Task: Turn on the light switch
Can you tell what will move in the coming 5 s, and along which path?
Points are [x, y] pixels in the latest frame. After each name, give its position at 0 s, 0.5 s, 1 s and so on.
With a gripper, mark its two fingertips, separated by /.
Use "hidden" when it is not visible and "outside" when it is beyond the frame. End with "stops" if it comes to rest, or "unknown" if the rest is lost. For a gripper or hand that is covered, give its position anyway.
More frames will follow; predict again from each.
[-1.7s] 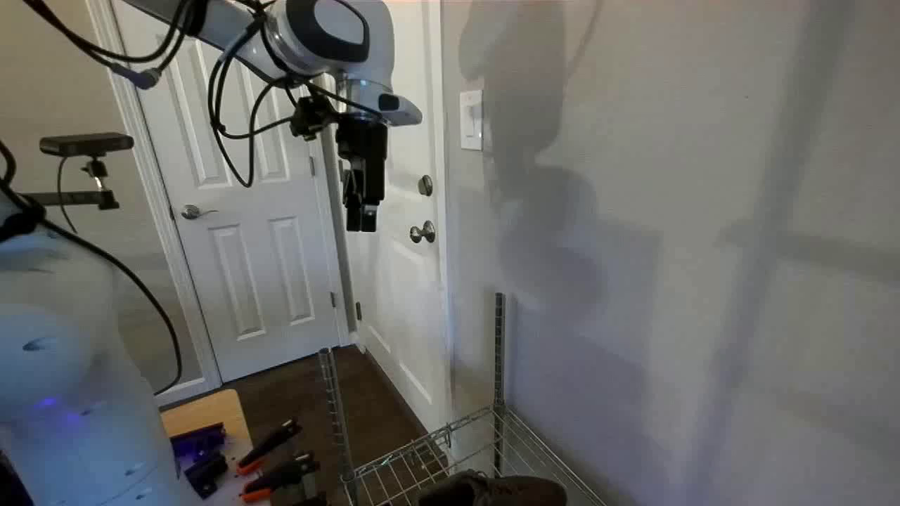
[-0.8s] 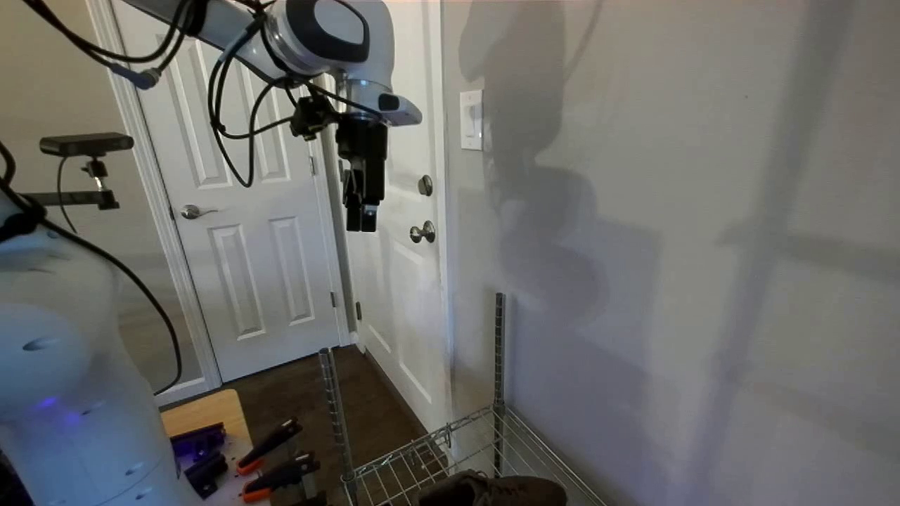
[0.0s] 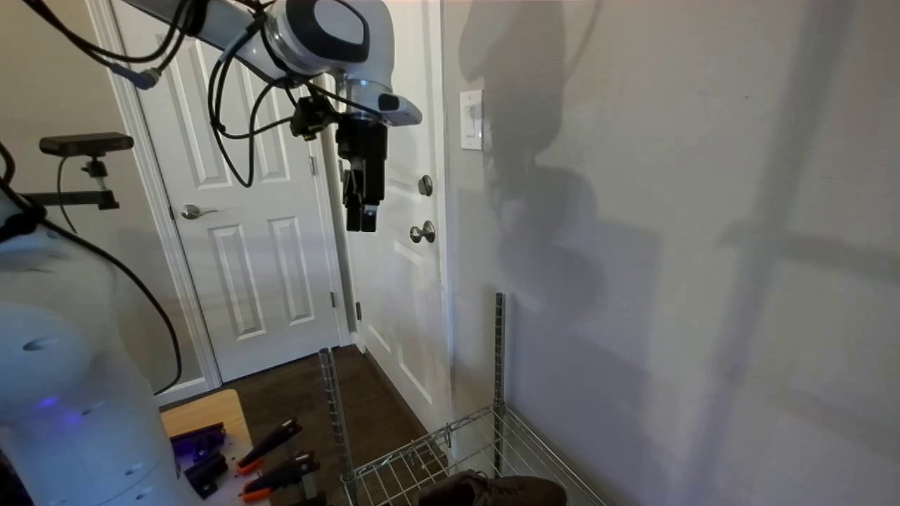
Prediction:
gripper: [368, 232]/[355, 232] [368, 232]/[355, 232] [365, 233]/[353, 234] [360, 247]/[353, 245] [379, 246]/[377, 242] [404, 231]/[404, 231] [421, 208]/[420, 207] [430, 187]/[429, 186] [426, 153]/[425, 152] [436, 130]/[435, 130] [446, 126]/[444, 126]

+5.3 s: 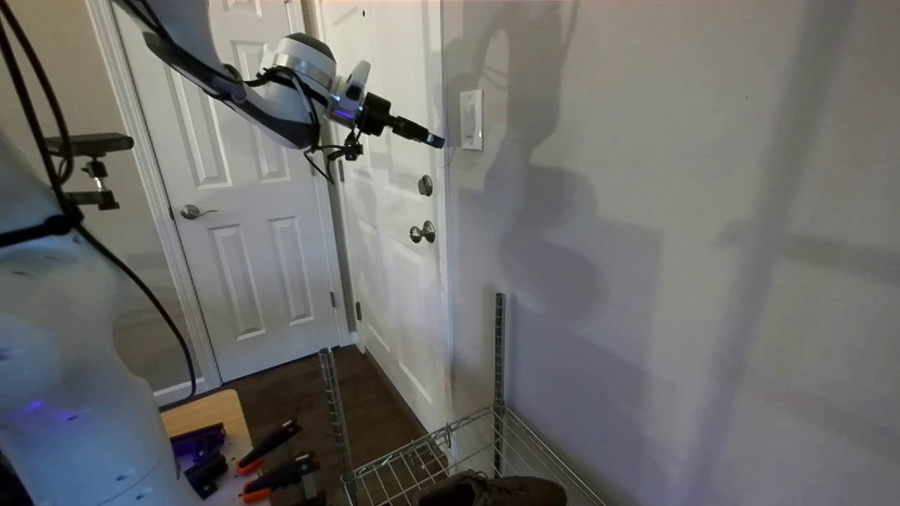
gripper: [443, 143]/[440, 143] [428, 154]/[425, 153] [420, 144]/[419, 143] [420, 144]/[420, 144] [432, 117]/[432, 118] [449, 102]/[449, 102] [455, 108]/[455, 109] [459, 111]/[458, 111] [467, 110]/[467, 110] stops

